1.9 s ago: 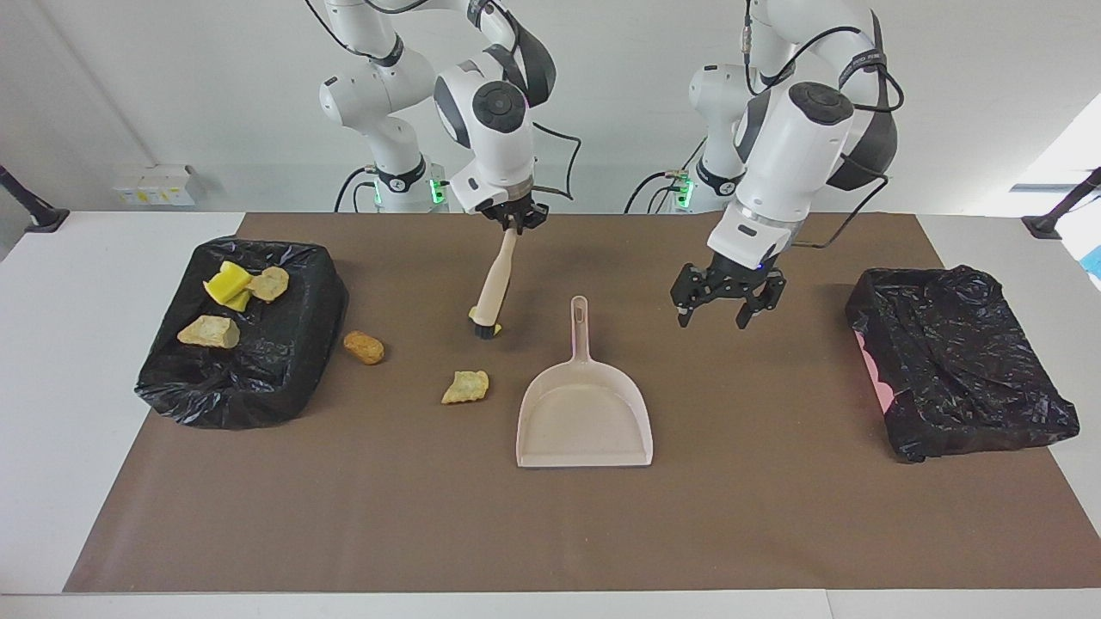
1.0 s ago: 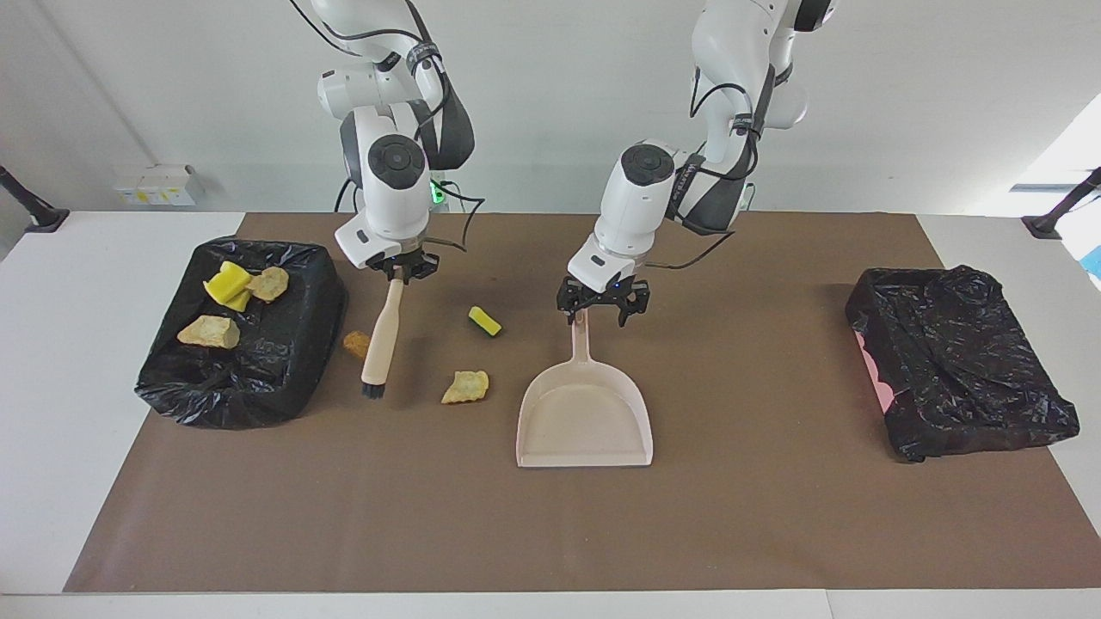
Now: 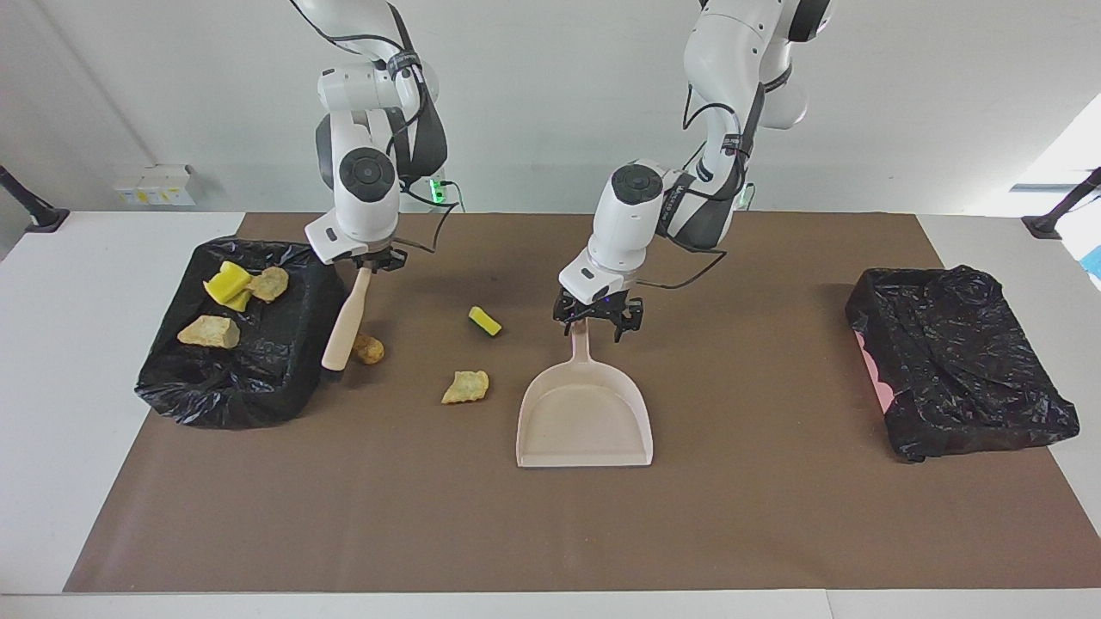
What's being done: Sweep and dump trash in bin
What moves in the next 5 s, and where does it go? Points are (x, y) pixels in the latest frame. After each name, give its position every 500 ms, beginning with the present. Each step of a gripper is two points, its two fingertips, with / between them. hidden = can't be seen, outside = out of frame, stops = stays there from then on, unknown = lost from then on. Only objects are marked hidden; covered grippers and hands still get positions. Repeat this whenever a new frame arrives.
beige hand brush: (347, 320) (358, 324) (385, 330) (405, 332) (375, 323) (352, 323) (378, 331) (443, 337) (528, 325) (560, 305) (501, 320)
pale pink dustpan: (583, 406) (582, 406) (580, 407) (629, 387) (662, 339) (644, 330) (625, 329) (604, 328) stops
golden brown nugget: (366, 349) (369, 349) (376, 346) (377, 346) (379, 346) (377, 346) (401, 348) (460, 349) (554, 345) (587, 342) (588, 342)
pale yellow food scrap: (466, 387) (466, 387) (466, 387) (466, 387) (466, 387) (466, 387) (466, 387) (468, 387) (550, 375) stops
bright yellow sponge piece: (485, 320) (485, 320) (485, 320) (485, 320) (485, 320) (485, 320) (485, 320) (486, 319) (534, 306) (555, 301) (554, 301)
robot's left gripper: (568, 333)/(614, 339) (577, 338)/(599, 341) (586, 340)/(601, 343) (663, 319)/(678, 327) (726, 290)/(736, 303) (712, 292)/(718, 305) (697, 294)/(703, 306) (662, 292)/(668, 303) stops
robot's right gripper: (362, 266)/(375, 270) (365, 272)/(378, 275) (398, 275)/(410, 277) (413, 273)/(426, 276) (384, 264)/(397, 267) (361, 268)/(374, 272) (369, 278)/(382, 281) (439, 289)/(452, 290) (517, 283)/(528, 281) (544, 255)/(556, 252) (484, 269)/(497, 267)

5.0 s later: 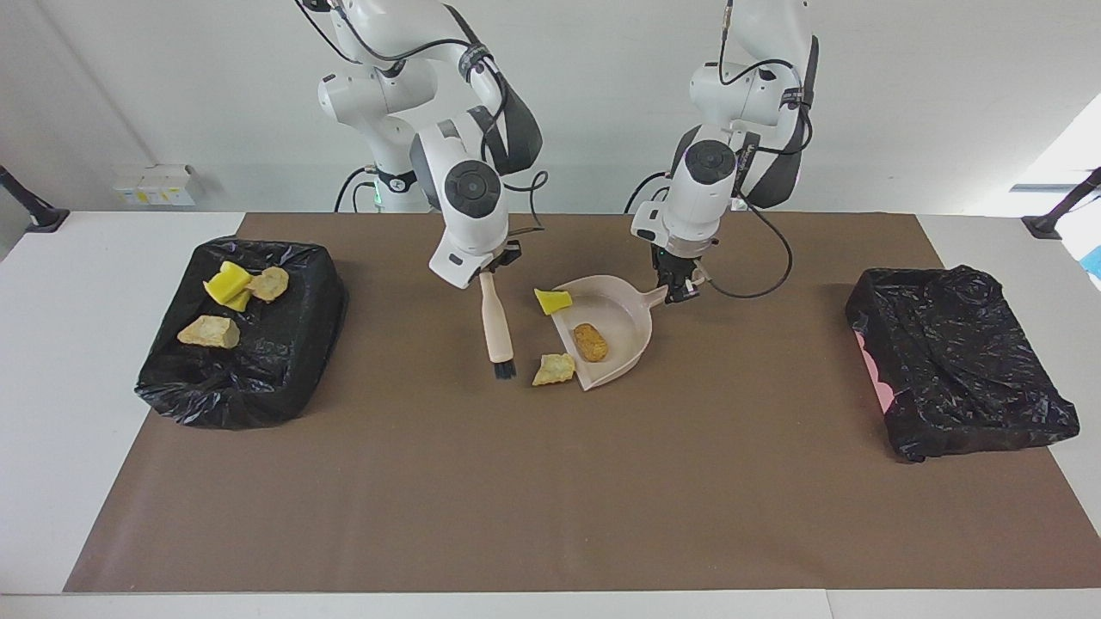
beige hand brush: (495, 322) (514, 352) (571, 326) (556, 326) (532, 313) (557, 285) (585, 264) (594, 262) stops
pale pink dustpan: (604, 328) (604, 328) (604, 328) (607, 328) (636, 338) (698, 341) (810, 329) (924, 303) (1021, 297) (1042, 306) (1047, 317)
golden brown nugget: (588, 342) (588, 342) (621, 317) (621, 316) (647, 324) (706, 324) (810, 309) (914, 283) (1016, 278) (1052, 285) (1009, 307)
pale yellow food scrap: (554, 370) (555, 370) (592, 323) (592, 321) (620, 334) (682, 339) (792, 329) (900, 305) (997, 300) (1013, 306) (977, 331)
bright yellow sponge piece: (554, 301) (554, 301) (576, 296) (578, 299) (600, 314) (651, 321) (752, 313) (856, 293) (949, 290) (975, 292) (950, 310)
robot's left gripper: (662, 290)/(669, 302) (662, 290)/(669, 302) (662, 290)/(670, 301) (663, 289)/(671, 300) (681, 295)/(692, 306) (741, 278)/(755, 287) (834, 263)/(850, 271) (937, 233)/(956, 240) (1054, 218)/(1075, 224) outside outside
robot's right gripper: (478, 271)/(491, 269) (481, 304)/(493, 302) (537, 274)/(547, 269) (527, 274)/(538, 269) (500, 262)/(512, 258) (544, 227)/(555, 226) (578, 212)/(590, 211) (584, 219)/(595, 218) (584, 223)/(605, 222) (570, 227)/(614, 225) (491, 231)/(538, 222)

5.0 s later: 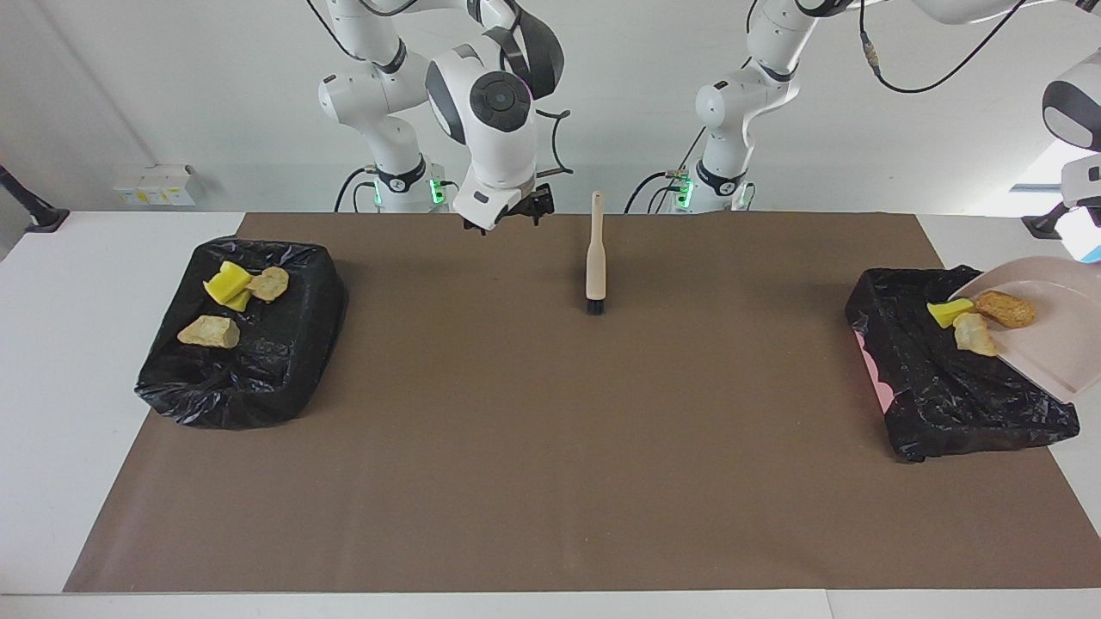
pale pink dustpan: (1048, 318) (1050, 322) (1054, 339) (1045, 354) (1015, 352) (919, 366) (758, 354) (640, 364) (578, 389) (553, 404) (554, 404)
golden brown nugget: (1005, 309) (974, 310) (968, 326) (936, 336) (932, 337) hidden (932, 337) stops
pale yellow food scrap: (974, 334) (910, 351) (910, 351) (910, 351) (910, 351) hidden (910, 351) stops
bright yellow sponge piece: (948, 311) (919, 322) (924, 323) (932, 316) (929, 315) hidden (932, 315) stops
robot's left gripper: outside outside outside outside (1072, 275)/(1096, 283) (934, 280)/(957, 285) (761, 276)/(779, 279) (615, 295)/(631, 299) (575, 327)/(591, 331) (551, 335)/(566, 337) (553, 338)/(581, 340)
robot's right gripper: (484, 231)/(532, 222) (410, 247)/(464, 238) (291, 277)/(352, 275) (234, 258)/(294, 262) (235, 226)/(296, 230) stops

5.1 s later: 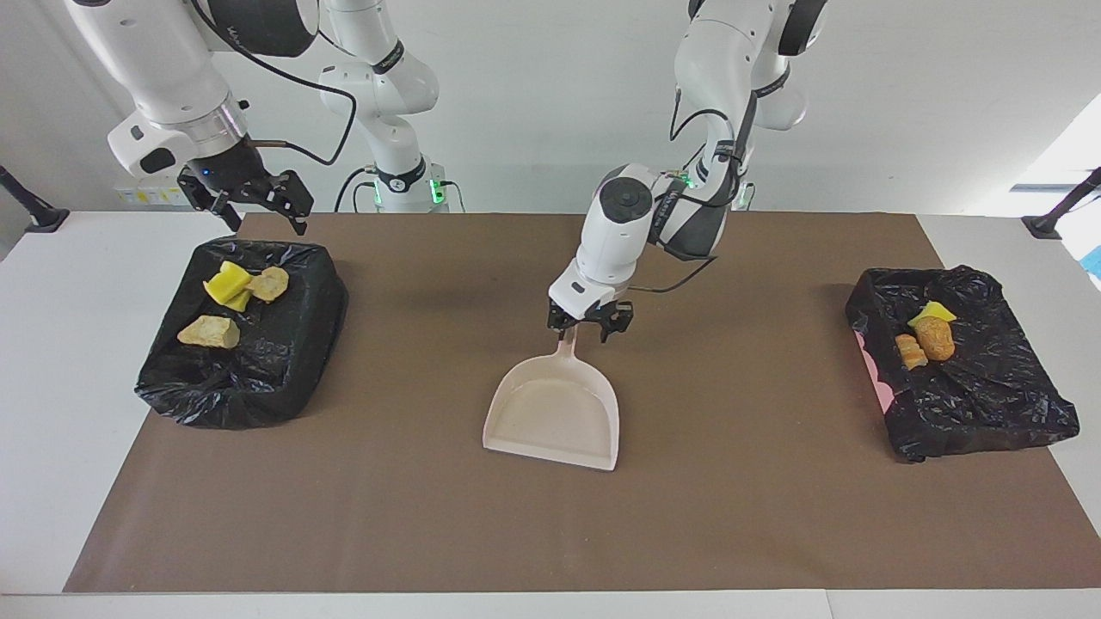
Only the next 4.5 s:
robot's left gripper: (562, 338)/(599, 339) (634, 327)/(681, 322) (710, 328)/(759, 325) (783, 315)/(834, 320) (825, 284)/(882, 290) (858, 225)/(919, 230) (854, 200)/(915, 205) (853, 207)/(913, 210) (845, 208)/(904, 210) (841, 206)/(901, 208)

